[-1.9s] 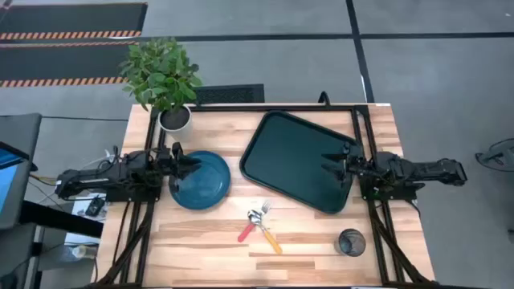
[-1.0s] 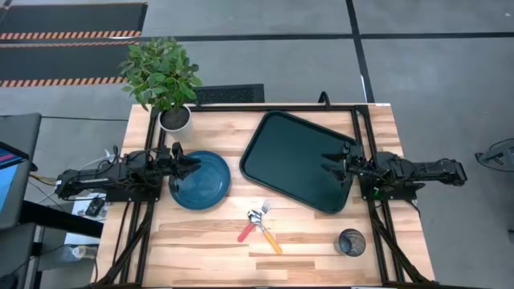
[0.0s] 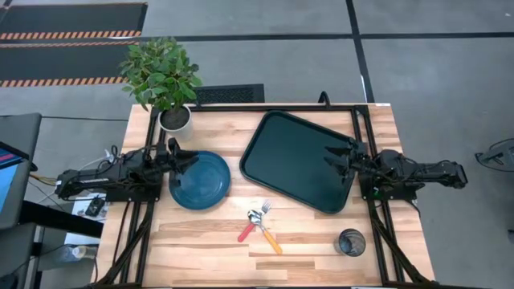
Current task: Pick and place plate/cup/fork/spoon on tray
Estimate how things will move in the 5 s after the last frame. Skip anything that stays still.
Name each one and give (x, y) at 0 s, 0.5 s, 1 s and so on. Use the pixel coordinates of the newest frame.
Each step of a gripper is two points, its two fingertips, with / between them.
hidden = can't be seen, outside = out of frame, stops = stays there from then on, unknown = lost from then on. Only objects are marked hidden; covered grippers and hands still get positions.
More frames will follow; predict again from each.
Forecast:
left gripper: (199, 152)/(198, 158) (198, 149)/(198, 156) (195, 142)/(195, 148) (198, 146)/(196, 155) (202, 153)/(205, 161) stops
right gripper: (325, 147)/(324, 158) (324, 149)/(324, 158) (333, 132)/(334, 142) (320, 132)/(314, 141) (291, 140)/(286, 149) (266, 165)/(273, 174) (248, 187)/(264, 197) (258, 202)/(272, 212) (267, 216)/(281, 227) (270, 219)/(284, 230) (265, 220)/(278, 229)

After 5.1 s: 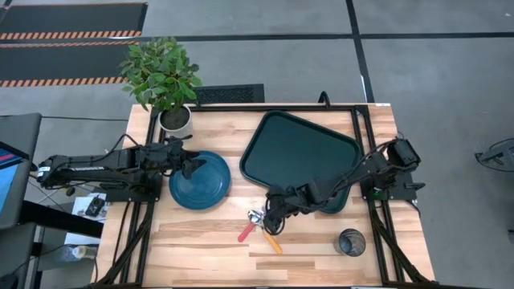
spoon with orange handle: (265, 231) (265, 231) (265, 231) (266, 230) (268, 228) (272, 224) (271, 225) (273, 203) (308, 169) (329, 172) (329, 168)
right gripper: (264, 220)/(277, 229) (260, 225)/(272, 234) (256, 228)/(271, 226) (258, 229)/(271, 225) (261, 229)/(271, 223) (267, 225)/(271, 219) (267, 225)/(271, 221) (270, 204)/(273, 199) (305, 167)/(308, 163) (328, 169)/(329, 165) (329, 165)/(331, 161)

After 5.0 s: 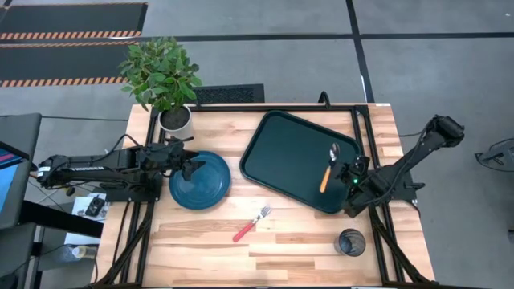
spoon with orange handle: (329, 168) (320, 168) (297, 152) (276, 145) (260, 142) (260, 142) (262, 144) (263, 147) (266, 148) (269, 150) (271, 151)
right gripper: (329, 165)/(331, 161) (320, 165)/(321, 161) (297, 150)/(298, 146) (276, 142)/(277, 138) (260, 140)/(261, 136) (260, 140)/(262, 136) (262, 143)/(263, 139) (261, 154)/(264, 140) (263, 154)/(265, 141) (265, 155)/(265, 142) (267, 158)/(267, 145)

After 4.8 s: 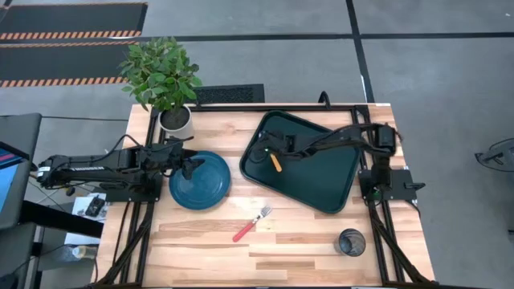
right gripper: (266, 155)/(266, 142) (268, 162)/(269, 150) (271, 168)/(272, 156) (265, 165)/(266, 153) (265, 151)/(265, 140) (264, 152)/(265, 140) (262, 169)/(263, 154) (257, 170)/(259, 158) stops

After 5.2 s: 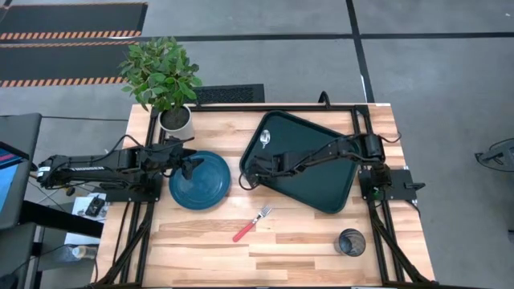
fork with red handle: (252, 224) (252, 224) (252, 224) (252, 224) (252, 224) (252, 224) (252, 224) (252, 224) (252, 224) (250, 225) (254, 207)
right gripper: (254, 173)/(256, 160) (253, 175)/(255, 162) (253, 175)/(255, 162) (253, 174)/(255, 161) (252, 175)/(255, 162) (251, 176)/(254, 163) (253, 185)/(254, 173) (258, 200)/(255, 189) (262, 215)/(256, 205) (261, 220)/(256, 214) (265, 200)/(261, 197)

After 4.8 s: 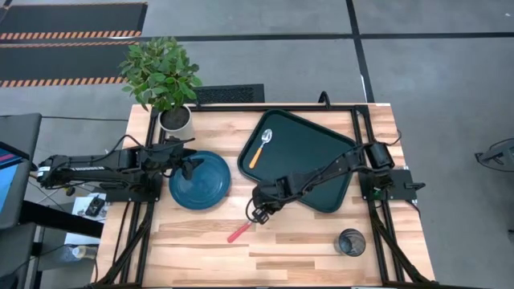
fork with red handle: (247, 226) (264, 179) (273, 159) (268, 159) (269, 156) (272, 152) (270, 154) (267, 155) (266, 154) stops
right gripper: (258, 219)/(255, 216) (275, 172)/(271, 168) (284, 148)/(281, 145) (280, 144)/(276, 141) (281, 141)/(277, 138) (284, 137)/(279, 135) (280, 140)/(276, 137) (278, 141)/(274, 139) (278, 141)/(272, 138) (279, 141)/(269, 137) (283, 143)/(266, 136)

